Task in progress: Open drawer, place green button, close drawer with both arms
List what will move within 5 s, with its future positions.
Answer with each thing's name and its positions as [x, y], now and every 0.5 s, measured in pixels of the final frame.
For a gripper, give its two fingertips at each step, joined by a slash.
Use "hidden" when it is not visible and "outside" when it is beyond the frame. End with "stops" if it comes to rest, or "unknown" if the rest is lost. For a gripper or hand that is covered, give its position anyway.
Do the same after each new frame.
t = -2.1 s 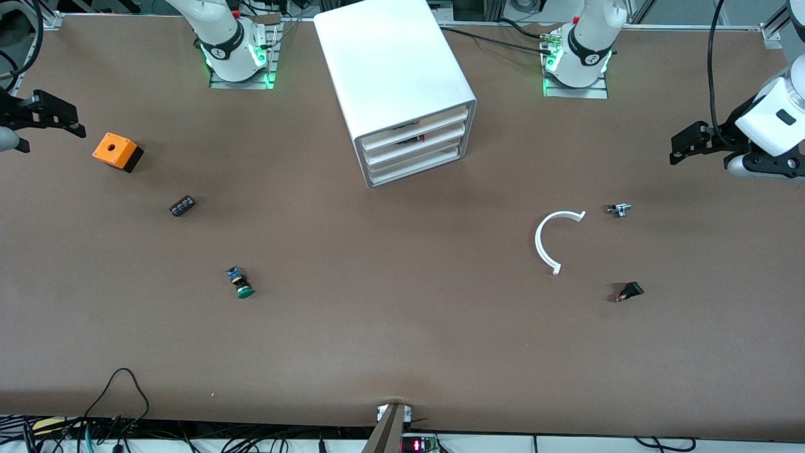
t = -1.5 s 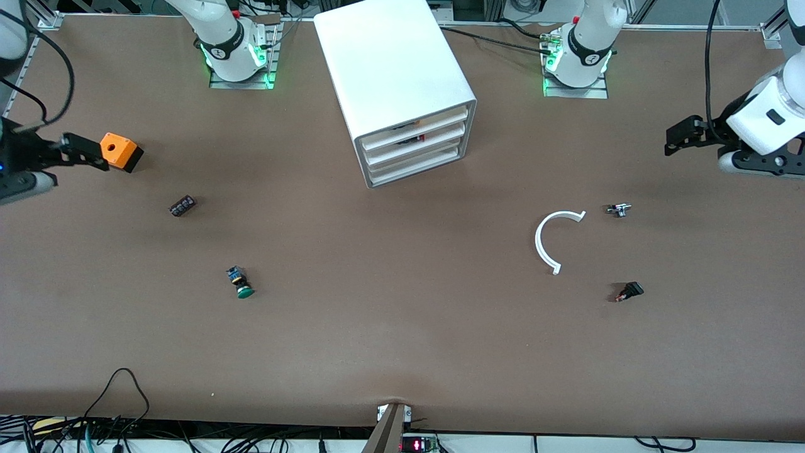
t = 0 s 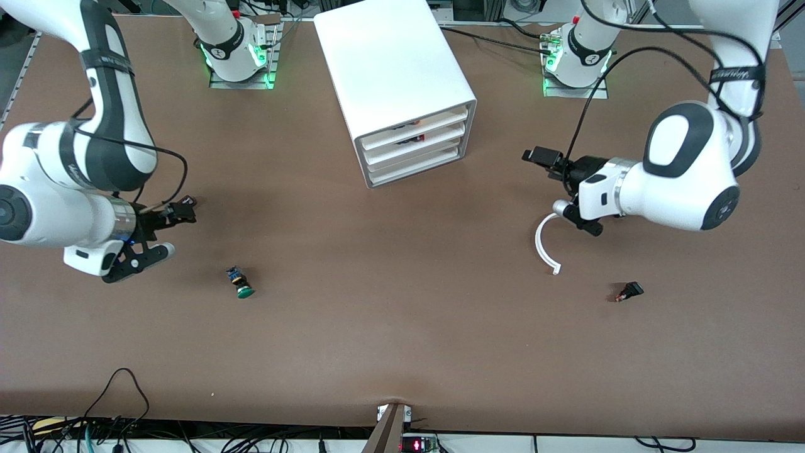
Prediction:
robot's left gripper: [525, 155]/[548, 172] [501, 166]/[512, 185] [477, 167]/[483, 185] [454, 163]/[455, 179] [447, 157]/[448, 170] [443, 149]/[443, 162] [440, 145]/[440, 156] [437, 143]/[436, 151] [435, 145]/[435, 147] [436, 146]/[436, 149] [441, 160]/[441, 162]
robot's right gripper: [154, 235]/[190, 219] [170, 245]/[204, 230] [181, 259]/[214, 243] [198, 267]/[228, 248] [214, 279]/[242, 259] [215, 282]/[243, 263] [217, 280]/[245, 262] [220, 279]/[244, 263] [224, 277]/[242, 266] stops

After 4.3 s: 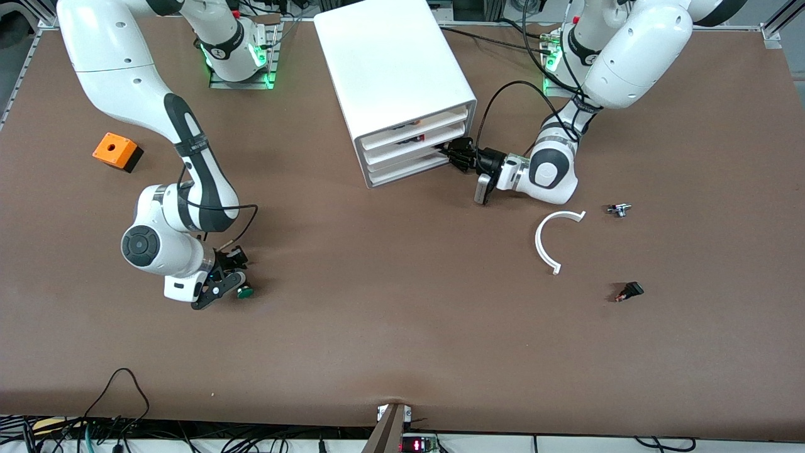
green push button: [240, 282] [240, 282] [238, 288] [229, 297] [267, 288] [305, 278] [360, 246] [393, 221] hidden hidden hidden
white drawer: [405, 140] [405, 140] [412, 153] [415, 162] [418, 166] stops
robot's left gripper: [435, 145]/[435, 147] [438, 152]/[438, 154] [447, 170]/[447, 172] [451, 178]/[452, 181] [455, 185]/[455, 188] [460, 190]/[461, 196] [485, 192]/[491, 208] [521, 187]/[540, 204] [576, 182]/[605, 198] [622, 171]/[667, 184] [632, 167]/[679, 178]
robot's right gripper: [225, 277]/[241, 266] [229, 275]/[239, 268] [227, 279]/[237, 273] [211, 291]/[223, 283] [219, 301]/[231, 291] [287, 277]/[296, 265] [340, 250]/[345, 237] [372, 232]/[373, 219] [399, 214]/[396, 202] [411, 203]/[407, 192] [415, 198]/[410, 188]

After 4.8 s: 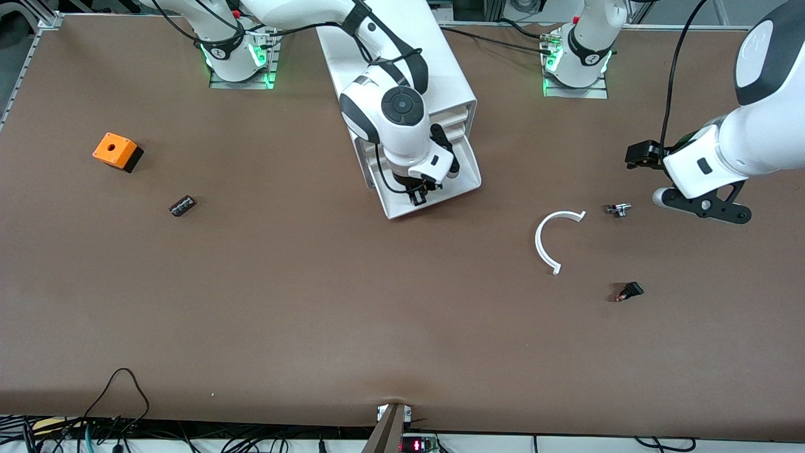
green push button: hidden hidden hidden [424, 189] [424, 189] [424, 189] [424, 189] [424, 189] [424, 189] [423, 187] [417, 172]
white drawer: [420, 171] [420, 171] [420, 171] [420, 171] [420, 171] [420, 171] [420, 171] [420, 171] [420, 171] [419, 169] [413, 155]
robot's left gripper: [631, 164]/[678, 176] [616, 170]/[660, 183] [591, 180]/[630, 194] [589, 180]/[628, 194] [585, 181]/[624, 196] [570, 193]/[610, 205] [492, 234]/[530, 235] [461, 239]/[495, 234] [431, 222]/[464, 215] [425, 213]/[456, 207] [417, 195]/[449, 189]
robot's right gripper: [413, 201]/[409, 190] [413, 199]/[409, 189] [414, 201]/[408, 188] [420, 208]/[407, 179] [426, 223]/[420, 190] [380, 241]/[386, 202] [321, 228]/[346, 188] [215, 227]/[258, 199] [115, 207]/[165, 187] [29, 167]/[82, 153] [39, 165]/[91, 150]

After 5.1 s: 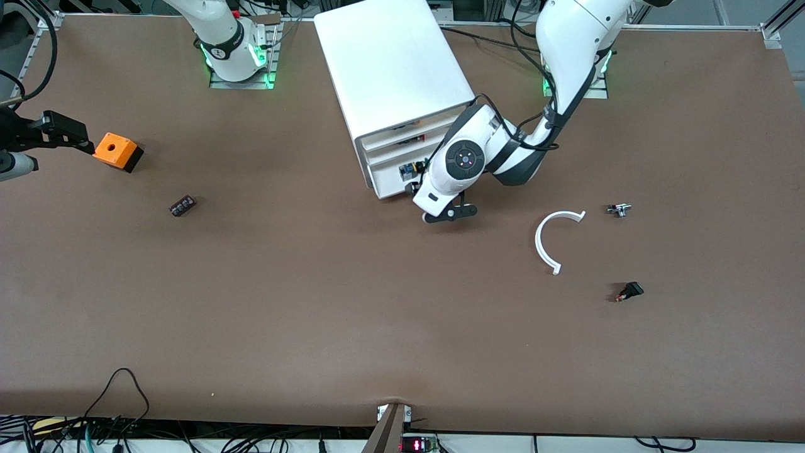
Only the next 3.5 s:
robot's left gripper: [415, 191]/[447, 186] [407, 178]/[438, 171] [405, 175]/[435, 167] [405, 174]/[435, 166] [405, 172]/[436, 165] [414, 183]/[446, 175] [467, 200]/[505, 196] [571, 209]/[615, 214]
robot's right gripper: [39, 164]/[91, 150] [9, 132]/[66, 119] [26, 135]/[80, 121] [53, 143]/[105, 129] [52, 138]/[105, 124] stops

